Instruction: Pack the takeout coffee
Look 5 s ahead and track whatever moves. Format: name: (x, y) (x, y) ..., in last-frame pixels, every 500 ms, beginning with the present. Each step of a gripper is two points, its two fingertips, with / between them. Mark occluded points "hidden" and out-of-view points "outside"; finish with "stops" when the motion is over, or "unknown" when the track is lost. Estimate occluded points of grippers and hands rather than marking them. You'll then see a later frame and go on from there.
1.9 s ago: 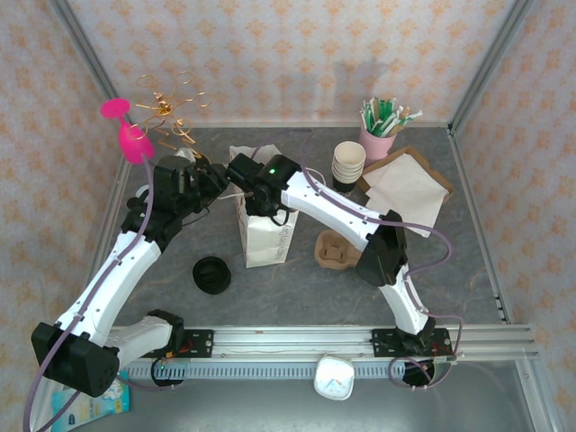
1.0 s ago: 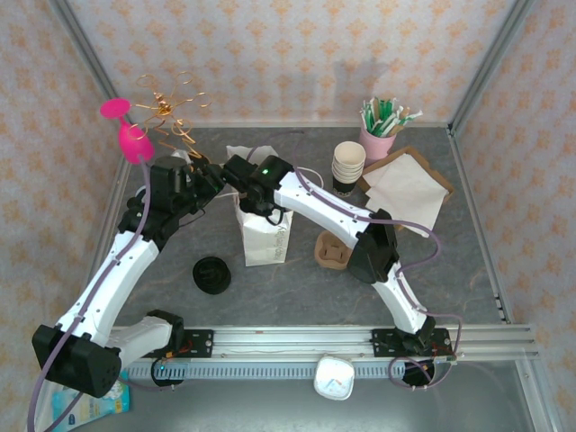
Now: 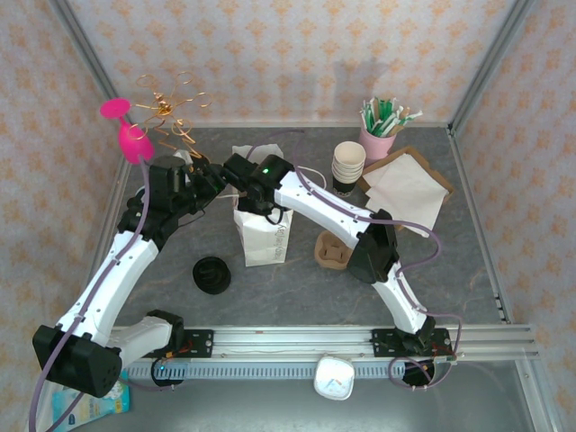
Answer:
robot's right gripper: (247, 223)/(273, 217) (244, 220)/(272, 214) (243, 219)/(273, 213) (242, 219)/(275, 212) (240, 217)/(274, 211) (239, 217)/(273, 210) (242, 216)/(270, 210) (245, 215)/(267, 211) (246, 215)/(267, 211) (247, 215)/(266, 211) (250, 210)/(265, 207)

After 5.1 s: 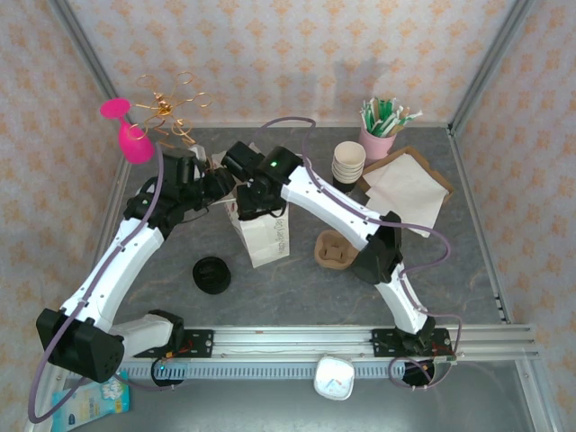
robot's left gripper: (222, 184)/(231, 179) (216, 183)/(229, 175) (211, 177)/(226, 168) (204, 157)/(220, 148) (235, 137)/(254, 132) (235, 133)/(255, 129) (235, 130)/(255, 126) (233, 130)/(254, 126) (233, 130)/(254, 126) (233, 130)/(254, 126) (229, 126)/(251, 122)
robot's right gripper: (249, 209)/(264, 206) (244, 199)/(261, 197) (243, 189)/(262, 187) (324, 117)/(345, 123) (381, 126)/(398, 133) (373, 129)/(384, 133) (377, 127)/(386, 131) (379, 127)/(387, 130) (378, 129)/(384, 131) stops

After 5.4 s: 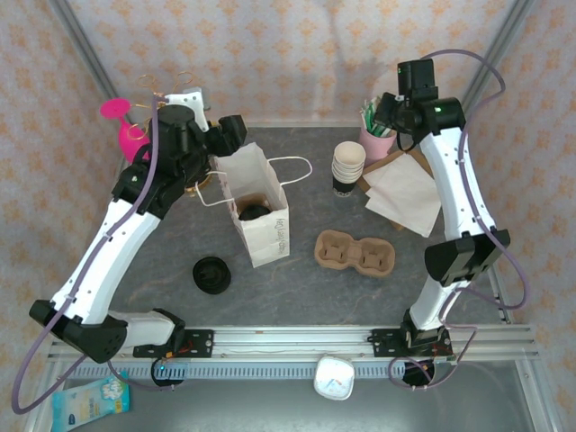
green wrapped straw: (381, 123) (381, 125) (379, 120) (379, 113) (380, 110) (379, 111) (336, 146) (320, 168) stops
robot's left gripper: (215, 124)/(238, 120) (201, 127)/(226, 122) (197, 129)/(222, 124) (197, 129)/(221, 124) (198, 129)/(222, 124) (198, 129)/(222, 124) (202, 130)/(226, 125) (202, 130)/(227, 125) (203, 130)/(228, 125) (202, 134)/(227, 129) (203, 137)/(228, 132)
robot's right gripper: (387, 115)/(387, 115) (372, 113)/(372, 113) (392, 99)/(392, 99) (389, 84)/(389, 84) (392, 85)/(392, 85) (392, 86)/(392, 86) (386, 105)/(386, 105) (385, 98)/(386, 98) (381, 108)/(393, 113) (321, 132)/(336, 133) (354, 121)/(372, 125)

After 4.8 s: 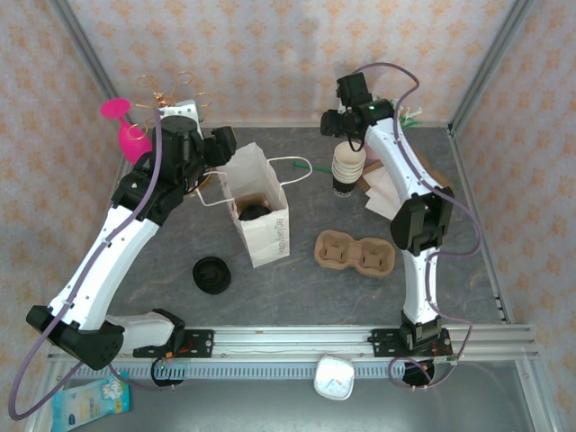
white wrapped straw: hidden hidden (385, 125) (384, 124) (382, 122) (381, 120) (340, 126) (280, 151) hidden hidden hidden
robot's left gripper: (201, 137)/(226, 132) (206, 137)/(230, 132) (207, 137)/(231, 132) (208, 137)/(232, 132) (210, 138)/(234, 133) (208, 137)/(232, 132) (179, 146)/(205, 139) (167, 164)/(191, 154) (173, 164)/(198, 156) (193, 157)/(216, 151) (234, 156)/(256, 156)
robot's right gripper: (327, 127)/(344, 129) (378, 113)/(393, 119) (369, 114)/(382, 120) (374, 116)/(382, 121) (381, 121)/(381, 121) (383, 110)/(383, 110) (360, 105)/(360, 105) (285, 144)/(285, 144) (253, 150)/(267, 147) (283, 140)/(313, 139) (392, 166)/(416, 185)

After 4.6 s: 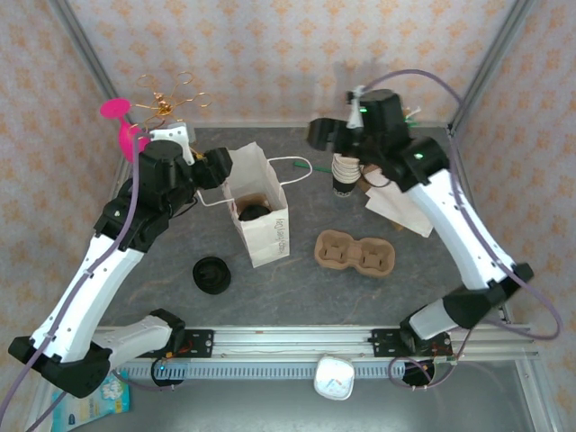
white paper napkin: (407, 193) (407, 193) (407, 193) (407, 192) (410, 190) (398, 171) (372, 147) (362, 146) (342, 138) (325, 127) (321, 132)
robot's left gripper: (201, 157)/(224, 152) (239, 157)/(262, 158) (245, 155)/(269, 158) (247, 156)/(271, 159) (243, 151)/(269, 154) (288, 144)/(318, 167) (336, 144)/(361, 170) (340, 144)/(346, 147) (312, 109)/(313, 110) (300, 97)/(301, 97) (301, 103)/(302, 103)
robot's right gripper: (311, 132)/(341, 136) (399, 182)/(421, 201) (413, 210)/(429, 235) (416, 214)/(423, 230) (424, 204)/(424, 204) (416, 144)/(416, 144) (371, 123)/(371, 123) (368, 122)/(368, 122) (349, 143)/(358, 142) (341, 160)/(362, 138) (319, 161)/(332, 141)

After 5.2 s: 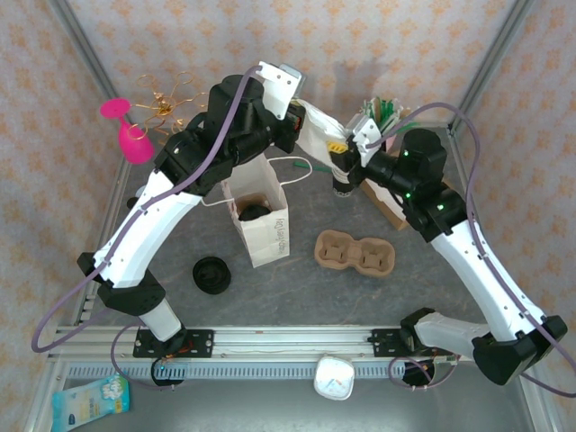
white paper napkin: (320, 133) (316, 131) (311, 123) (307, 123) (292, 119) (279, 112) (261, 111) (240, 155) (243, 177) (248, 181) (253, 185)
robot's left gripper: (299, 104)/(300, 105) (301, 110)/(302, 110) (298, 92)/(299, 91) (288, 96)/(288, 96) (283, 98)/(283, 97) (267, 97)/(268, 93) (197, 126)/(216, 111) (173, 161)/(199, 147) stops
robot's right gripper: (328, 143)/(332, 139) (336, 135)/(338, 133) (312, 160)/(325, 144) (311, 149)/(339, 124) (283, 148)/(304, 127) (288, 120)/(288, 119) (264, 126)/(265, 126) (240, 161)/(240, 161) (230, 166)/(253, 161) (232, 134)/(251, 131) (247, 169)/(247, 169)

